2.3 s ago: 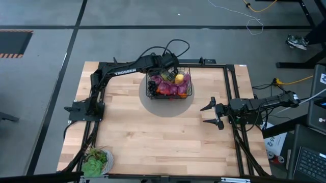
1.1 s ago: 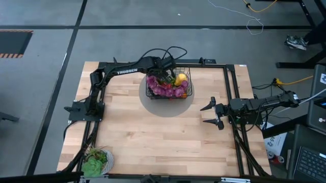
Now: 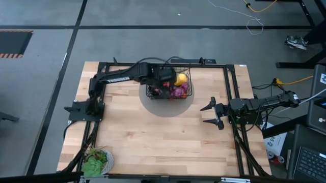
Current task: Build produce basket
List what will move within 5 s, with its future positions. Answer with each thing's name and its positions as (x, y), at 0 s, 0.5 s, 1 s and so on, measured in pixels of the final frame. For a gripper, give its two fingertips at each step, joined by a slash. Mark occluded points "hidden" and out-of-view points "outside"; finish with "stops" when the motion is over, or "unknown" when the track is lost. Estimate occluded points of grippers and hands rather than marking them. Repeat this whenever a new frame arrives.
robot's left gripper: (160, 80)/(165, 88) (149, 92)/(152, 101) (130, 90)/(133, 99) (128, 92)/(130, 100) (128, 94)/(129, 102) (129, 97)/(129, 104) (130, 100)/(129, 108) (130, 106)/(128, 115) stops
robot's right gripper: (203, 121)/(200, 111) (203, 121)/(200, 111) (203, 121)/(200, 111) (203, 121)/(200, 111) (203, 121)/(200, 111) (203, 121)/(200, 111) (203, 121)/(200, 110) (203, 121)/(200, 110) (201, 117)/(200, 106) (202, 112)/(202, 101) (204, 114)/(203, 103)

